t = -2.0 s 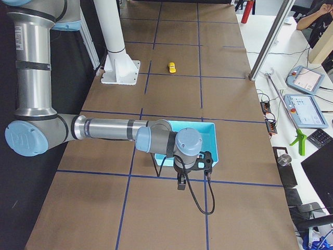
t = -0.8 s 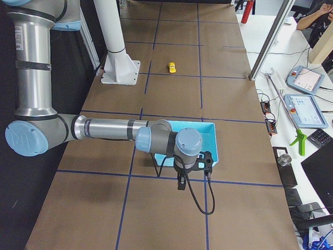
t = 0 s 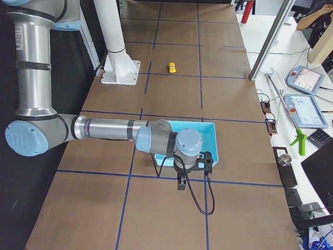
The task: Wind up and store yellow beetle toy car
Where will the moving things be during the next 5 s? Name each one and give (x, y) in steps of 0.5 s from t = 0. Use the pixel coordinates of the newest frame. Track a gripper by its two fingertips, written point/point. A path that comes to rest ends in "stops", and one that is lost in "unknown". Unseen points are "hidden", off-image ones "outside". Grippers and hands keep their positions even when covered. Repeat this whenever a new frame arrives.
robot's left gripper: outside outside outside outside/(188, 3) (195, 7)/(184, 9) (185, 27)/(173, 27) (184, 42)/(173, 41) (184, 52)/(173, 52) (179, 58)/(168, 58) (179, 61)/(168, 61) (181, 64)/(170, 65)

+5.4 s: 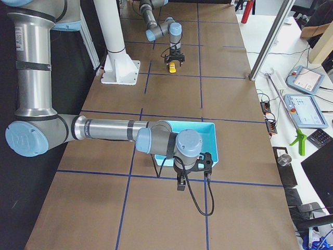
yellow beetle toy car: (172, 67) (172, 67) (172, 67) (172, 67) (173, 67) (175, 67) (176, 66) (176, 68) (177, 69) (177, 69) (178, 64)
robot's left gripper: (181, 65)/(170, 66) (178, 67)/(167, 68) (177, 68)/(166, 69) (178, 69)/(169, 69) (177, 69)/(171, 69) (180, 68)/(174, 68) (181, 69)/(175, 69) (182, 71)/(176, 71) (182, 72)/(176, 72) (181, 71)/(175, 71) (183, 66)/(177, 66)

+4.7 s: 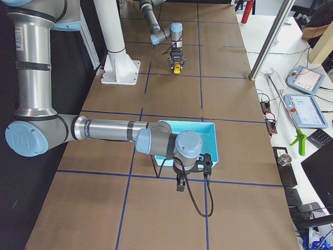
yellow beetle toy car: (177, 68) (178, 61) (177, 59) (176, 67) (172, 88) (166, 117) (165, 119) hidden hidden hidden (165, 119)
robot's left gripper: (182, 69)/(176, 69) (183, 63)/(177, 63) (182, 55)/(176, 55) (186, 46)/(176, 47) (187, 41)/(177, 41) (188, 33)/(180, 32) (188, 29)/(181, 28) (191, 18)/(186, 20) (193, 6)/(190, 12) (191, 0)/(189, 6) outside/(186, 0)
robot's right gripper: (180, 166)/(179, 186) (180, 166)/(179, 186) (180, 166)/(179, 186) (180, 166)/(179, 186) (180, 166)/(179, 186) (180, 166)/(179, 186) (181, 166)/(180, 186) (182, 165)/(181, 184) (189, 147)/(193, 165) (187, 123)/(195, 137) (175, 104)/(187, 113)

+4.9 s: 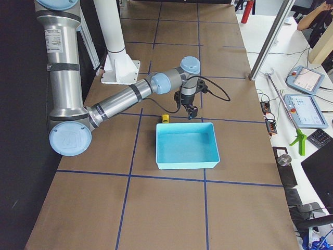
yellow beetle toy car: (165, 119) (165, 119) (165, 119) (165, 119) (165, 119) (165, 119) (165, 119) (165, 119) (167, 114) (169, 109) (174, 116)
robot's right gripper: (178, 107)/(189, 117) (167, 103)/(181, 107) (164, 106)/(178, 106) (161, 108)/(174, 106) (159, 114)/(172, 111) (158, 118)/(171, 116) (159, 120)/(172, 118) (158, 121)/(171, 119) (162, 122)/(168, 121) (165, 110)/(172, 109) (172, 116)/(180, 115)

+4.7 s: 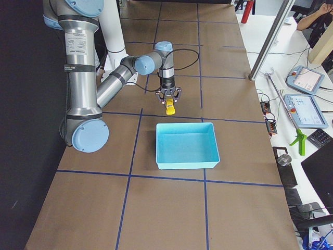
yellow beetle toy car: (170, 106) (177, 123) (183, 138) (183, 147) (182, 151) (182, 151) (182, 151) hidden hidden hidden hidden
robot's right gripper: (167, 108)/(175, 107) (175, 126)/(184, 126) (179, 141)/(187, 142) (179, 148)/(186, 150) (180, 149)/(187, 151) (176, 142)/(190, 146) (178, 138)/(193, 146) (174, 157)/(184, 174) (169, 177)/(166, 198) (183, 165)/(180, 184) (184, 159)/(182, 177)

